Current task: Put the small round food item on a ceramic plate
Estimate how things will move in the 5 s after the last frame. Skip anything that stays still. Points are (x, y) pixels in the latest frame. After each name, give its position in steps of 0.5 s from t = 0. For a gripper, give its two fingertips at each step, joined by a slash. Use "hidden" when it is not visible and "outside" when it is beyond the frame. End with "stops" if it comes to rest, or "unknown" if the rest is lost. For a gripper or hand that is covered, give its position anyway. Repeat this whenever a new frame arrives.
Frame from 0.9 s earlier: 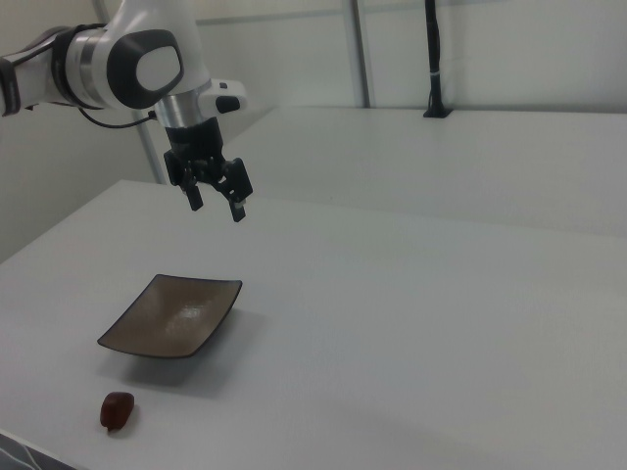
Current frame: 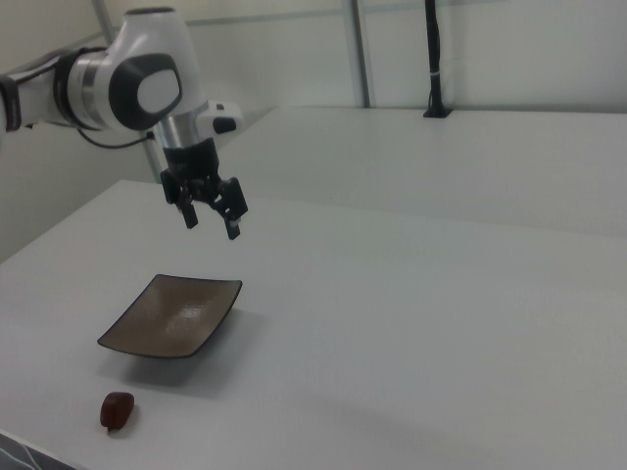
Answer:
small reddish-brown food item: (117, 411) (117, 411) (117, 411) (117, 411) (117, 411) (116, 409) (109, 396) (103, 382) (121, 347) (141, 310) (153, 301)
gripper: (236, 236)/(198, 227) (214, 294)/(174, 286) (166, 325)/(122, 321) (133, 351)/(87, 352) (131, 378)/(85, 378) (135, 399)/(90, 398) (123, 409)/(102, 407) (114, 384)/(104, 383) (116, 340)/(102, 339) (149, 303)/(135, 300) (175, 294)/(149, 286)

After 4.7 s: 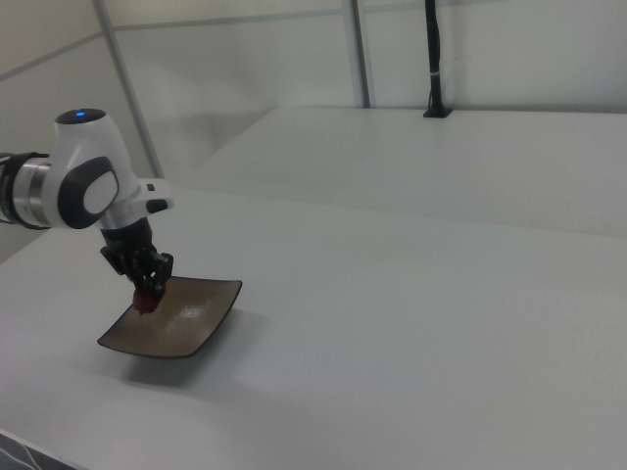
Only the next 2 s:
small reddish-brown food item: (148, 297) (156, 304) (164, 312) (171, 319) (171, 319)
gripper: (161, 296)/(146, 292) (179, 291)/(144, 279) (188, 287)/(152, 276) (216, 247)/(180, 237) (249, 218)/(214, 205)

